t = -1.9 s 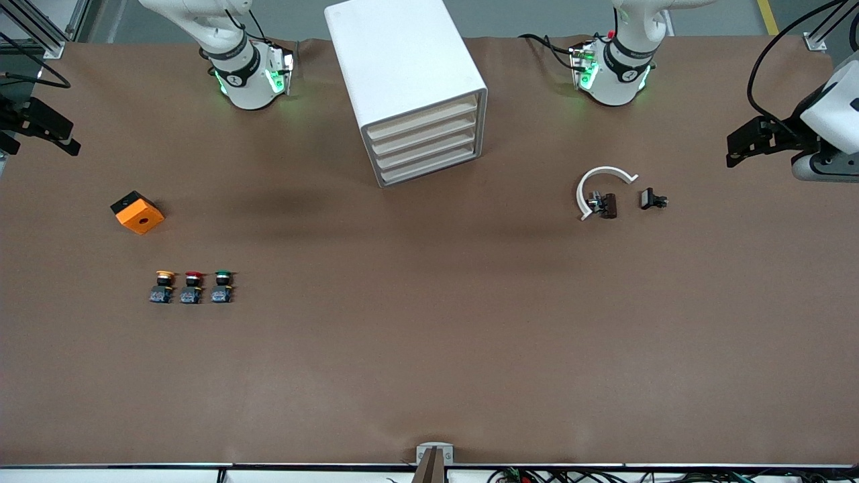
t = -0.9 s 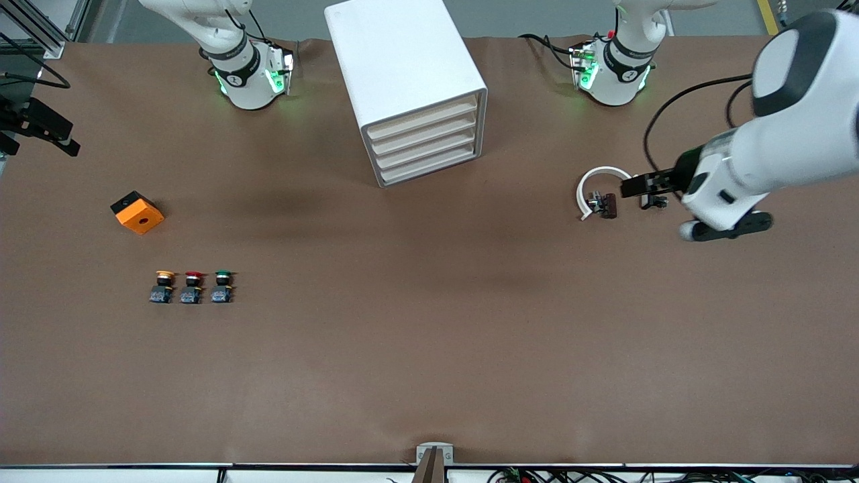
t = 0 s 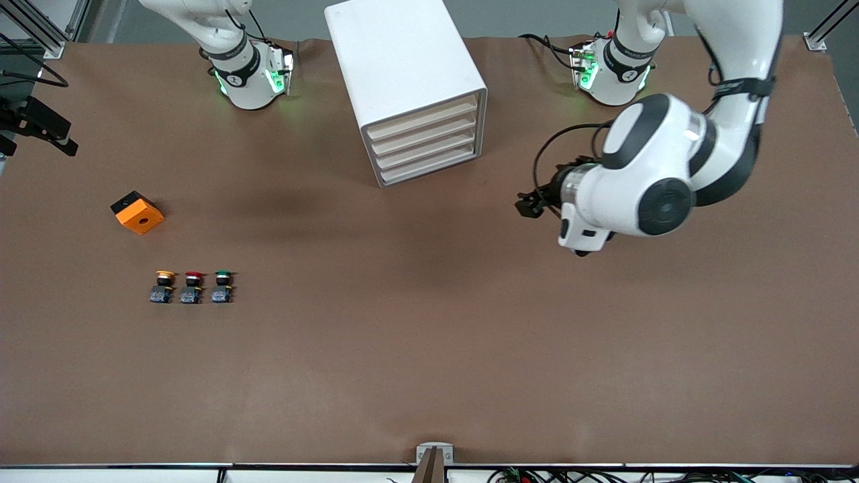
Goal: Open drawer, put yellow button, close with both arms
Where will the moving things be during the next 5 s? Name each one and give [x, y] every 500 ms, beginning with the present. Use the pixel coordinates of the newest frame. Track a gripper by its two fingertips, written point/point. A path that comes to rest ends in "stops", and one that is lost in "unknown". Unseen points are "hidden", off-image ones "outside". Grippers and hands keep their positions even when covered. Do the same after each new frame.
yellow push button: [162, 286] [162, 286] [162, 286] [162, 286] [162, 286] [162, 286] [162, 286] [162, 286] [162, 286] [153, 284] [144, 281]
white cabinet drawer: [417, 94] [417, 94] [417, 94] [417, 94] [417, 94] [417, 94] [417, 94] [420, 103] [427, 121] [430, 128] [432, 134]
robot's left gripper: [523, 197]/[559, 171] [502, 195]/[523, 158] [473, 188]/[484, 152] [444, 166]/[446, 137] [432, 147]/[430, 126] [425, 129]/[424, 115] [422, 120]/[421, 113] [426, 125]/[426, 121] [437, 145]/[436, 142] [442, 159]/[442, 155] [454, 180]/[451, 168]
robot's right gripper: [16, 151]/[73, 152] [13, 151]/[71, 149] [53, 181]/[103, 181] [55, 218]/[102, 220] [66, 267]/[110, 270] [92, 281]/[130, 284] [124, 286]/[159, 288] [133, 285]/[168, 287] [142, 285]/[175, 287] [154, 286]/[170, 287] [140, 281]/[156, 281]

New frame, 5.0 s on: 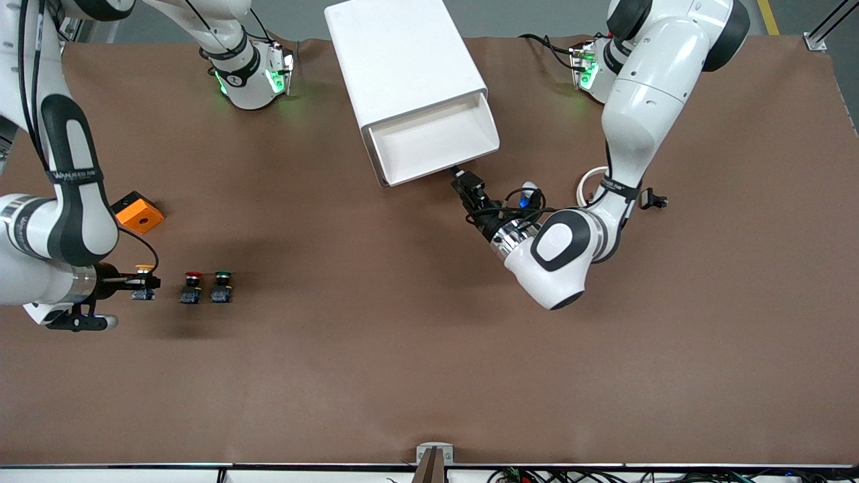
yellow push button: [144, 282] [204, 236] [294, 183] [373, 155] [412, 145] [430, 137] [437, 141] stops
robot's left gripper: [454, 180]/[451, 168] [474, 218]/[472, 190] [511, 246]/[513, 211] [548, 262]/[554, 222] [587, 282]/[600, 242] [606, 282]/[634, 248] [602, 276]/[641, 256] [589, 277]/[632, 265] [573, 275]/[616, 265] [558, 269]/[603, 261] [508, 257]/[553, 255]
robot's right gripper: [140, 281]/[156, 281] [184, 244]/[203, 239] [287, 178]/[308, 170] [378, 152]/[398, 144] [404, 137]/[424, 140] [424, 133]/[439, 143] [434, 139]/[447, 149] [425, 135]/[457, 156] [400, 154]/[438, 172] [304, 199]/[350, 207] [181, 232]/[228, 230]

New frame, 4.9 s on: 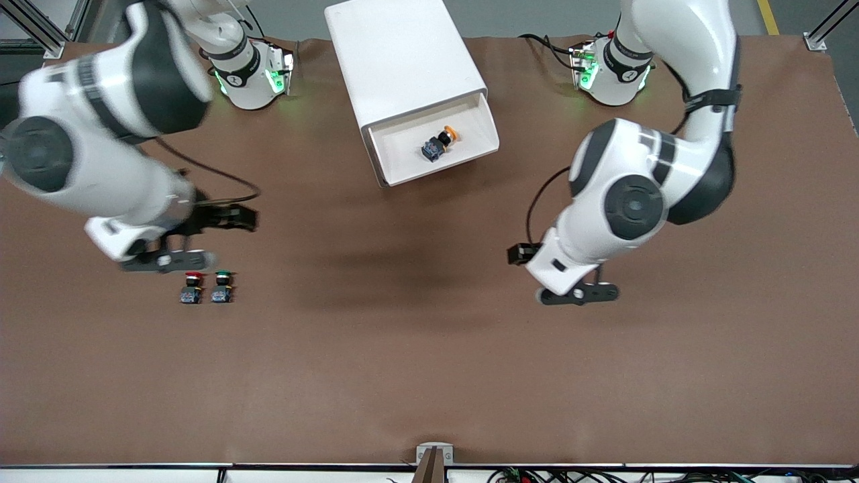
white cabinet drawer: [432, 134] [432, 134] [432, 134] [432, 134] [432, 134] [427, 122] [421, 106] [417, 94] stops
robot's left gripper: [521, 261]/[566, 258] [476, 242]/[519, 244] [473, 221]/[514, 224] [455, 199]/[494, 200] [443, 184]/[481, 185] [430, 165]/[468, 165] [421, 144]/[459, 142] [418, 137]/[455, 134] [415, 150]/[451, 146] [470, 229]/[510, 220] [542, 278]/[585, 265]
robot's right gripper: [206, 227]/[254, 226] [84, 231]/[134, 227] [49, 226]/[105, 228] [41, 197]/[97, 200] [26, 168]/[85, 171] [37, 181]/[96, 183] [38, 182]/[97, 183] [30, 174]/[83, 178] [11, 154]/[65, 158] [25, 149]/[78, 153] [33, 143]/[85, 145]

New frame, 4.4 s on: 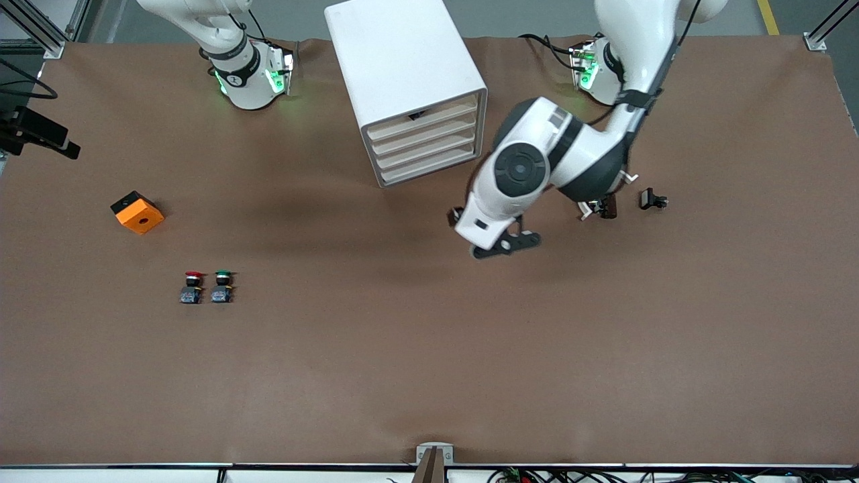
robot's left gripper: [462, 221]/[501, 212] [535, 274]/[578, 262] [594, 290]/[638, 271] [658, 272]/[709, 258] [707, 225]/[763, 217] [713, 171]/[773, 168] [723, 139]/[783, 139] [725, 144]/[786, 144] [739, 149]/[796, 148] [734, 148]/[789, 144] [722, 149]/[778, 144]

